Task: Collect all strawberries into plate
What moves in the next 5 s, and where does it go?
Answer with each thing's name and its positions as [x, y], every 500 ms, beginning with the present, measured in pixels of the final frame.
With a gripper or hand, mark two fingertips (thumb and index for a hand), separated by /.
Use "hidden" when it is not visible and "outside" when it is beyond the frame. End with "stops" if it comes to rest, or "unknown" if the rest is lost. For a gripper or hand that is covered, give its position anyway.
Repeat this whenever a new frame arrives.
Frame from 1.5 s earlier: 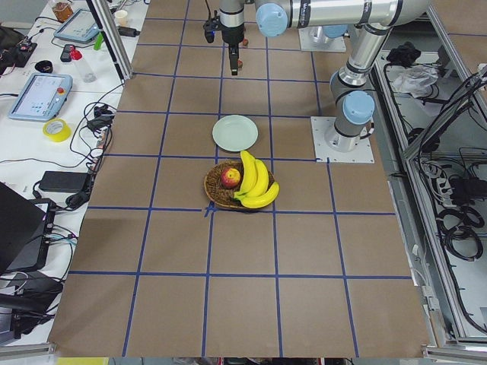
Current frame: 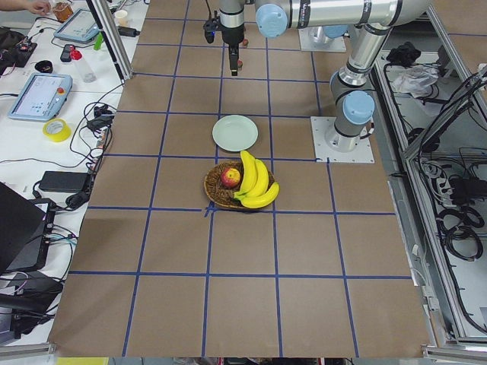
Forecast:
red strawberry: [240, 64] [240, 64] [240, 64] [240, 64] [240, 64] [240, 64] [240, 64] [240, 65] [241, 70] [242, 79] [244, 84]
human hand: [49, 5]/[51, 9] [41, 12]/[52, 8] [50, 8]/[58, 4] outside outside outside outside outside outside outside outside
robot's right gripper: outside [238, 19]/[238, 8] [242, 39]/[242, 29] [240, 52]/[241, 42] [237, 55]/[238, 45] [236, 63]/[238, 54] [237, 68]/[238, 60] [240, 68]/[240, 65] [240, 76]/[241, 74] [244, 83]/[245, 79] [235, 60]/[235, 52]

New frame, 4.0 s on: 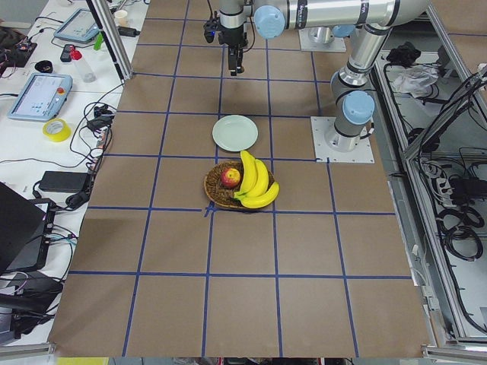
red strawberry: [240, 70] [242, 79] [244, 84] stops
red strawberry with green top: hidden hidden hidden [245, 43] [245, 43] [245, 42] [244, 41] [243, 48] [241, 63] [238, 76] [236, 84]
robot's right gripper: [240, 76]/[240, 74] [244, 83]/[245, 79] [235, 62]/[236, 54] [235, 43]/[236, 32] [244, 43]/[247, 34] [245, 47]/[248, 40] [246, 46]/[247, 43] [240, 47]/[242, 44] [242, 68]/[244, 65] [241, 81]/[242, 78] [240, 79]/[243, 71]

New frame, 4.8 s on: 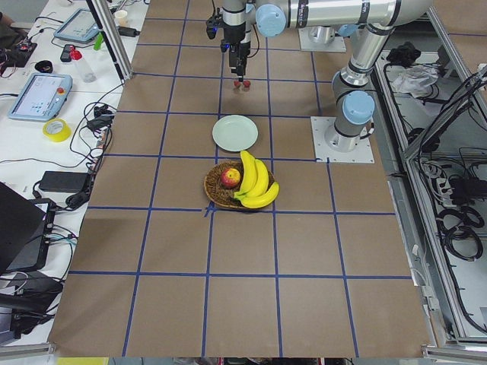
red strawberry: hidden hidden hidden hidden hidden hidden hidden hidden [242, 60] [240, 71] [238, 85]
robot's right gripper: [241, 82]/[243, 77] [235, 61]/[238, 53] [234, 32]/[237, 24] [242, 27]/[244, 20] [240, 32]/[242, 26] [242, 33]/[244, 28] [243, 33]/[245, 29] [240, 35]/[241, 32] [241, 57]/[243, 55] [244, 78]/[246, 76] [243, 82]/[246, 79]

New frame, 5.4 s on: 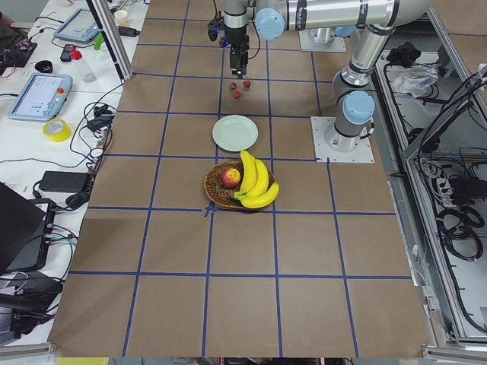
robot's left gripper: [235, 75]/[237, 60] [235, 76]/[237, 62] [232, 80]/[233, 65] [230, 85]/[227, 70] [234, 89]/[228, 76] [237, 95]/[231, 82] [239, 99]/[232, 88] [240, 102]/[234, 92] [240, 100]/[236, 94] stops
robot's right gripper: [239, 76]/[243, 72] [237, 45]/[242, 40] [237, 4]/outside outside outside outside outside outside outside stops

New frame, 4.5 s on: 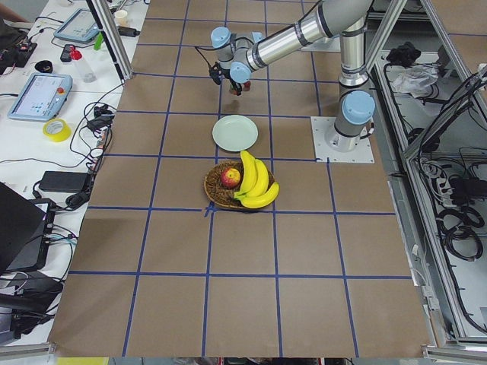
red strawberry: [237, 92] [238, 100] [238, 108] [239, 116] [241, 125] [244, 132] [247, 139] stops
robot's left gripper: [239, 96]/[237, 92] [238, 99]/[237, 95] [240, 112]/[240, 108] [240, 122]/[241, 118] [243, 131]/[244, 126] [244, 133]/[245, 124] [240, 122]/[239, 109] [239, 98]/[232, 86] [236, 91]/[224, 82] stops

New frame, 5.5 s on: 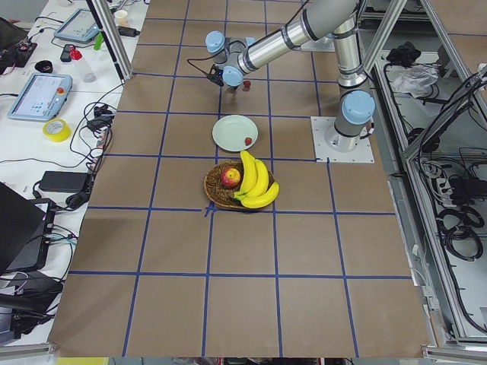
red strawberry with green top: [233, 86] [233, 91] [233, 96] [235, 106] [239, 119] [242, 122] [245, 128] [247, 134] stops
robot's left gripper: [236, 89]/[230, 86] [233, 90]/[229, 87] [234, 96]/[232, 93] [233, 110]/[233, 105] [238, 122]/[239, 117] [242, 125]/[242, 120] [240, 126]/[242, 115] [246, 107]/[241, 95] [250, 91]/[239, 81] stops

